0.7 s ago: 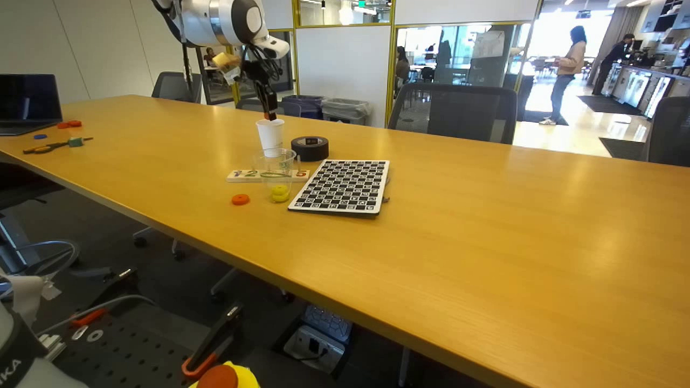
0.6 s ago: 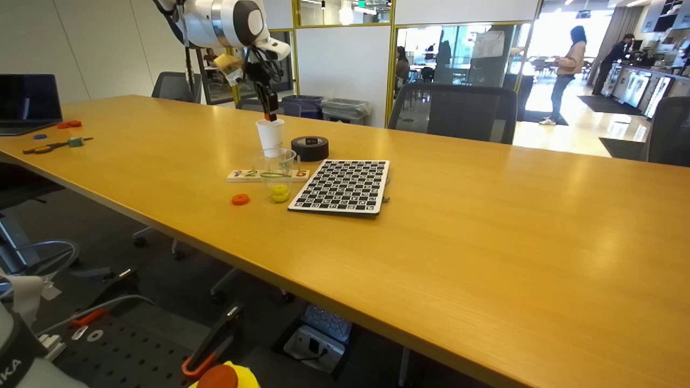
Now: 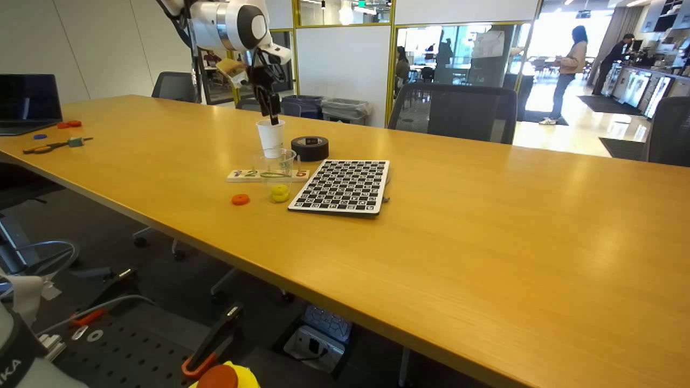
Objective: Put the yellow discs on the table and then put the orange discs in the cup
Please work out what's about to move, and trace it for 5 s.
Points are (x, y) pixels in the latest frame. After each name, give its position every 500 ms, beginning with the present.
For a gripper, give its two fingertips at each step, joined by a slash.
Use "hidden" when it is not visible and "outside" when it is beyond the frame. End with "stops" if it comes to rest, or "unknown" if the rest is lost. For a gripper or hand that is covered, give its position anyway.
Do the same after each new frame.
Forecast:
orange disc: (240, 199) (240, 199) (240, 199) (240, 199) (240, 199) (240, 199) (240, 199) (244, 187) (248, 173) (253, 154) (262, 116)
gripper: (275, 124)/(267, 116) (270, 118)/(257, 108) (249, 133)/(239, 125) (235, 166)/(229, 156) (239, 186)/(233, 172) (244, 198)/(239, 182) (247, 204)/(242, 188) (247, 205)/(244, 194) (247, 199)/(245, 191) (261, 155)/(256, 148) (270, 120)/(263, 114)

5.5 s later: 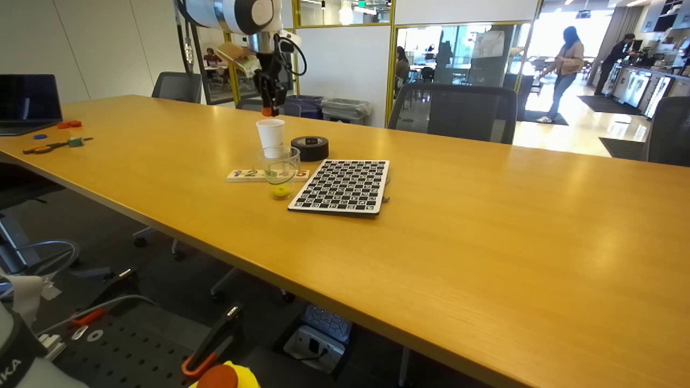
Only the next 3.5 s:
gripper: (275, 116)/(268, 110) (278, 122)/(270, 116) (284, 123)/(271, 115) (292, 116)/(271, 110) (283, 113)/(254, 108) (270, 124)/(232, 118) (242, 144)/(198, 130) (218, 136)/(182, 122)

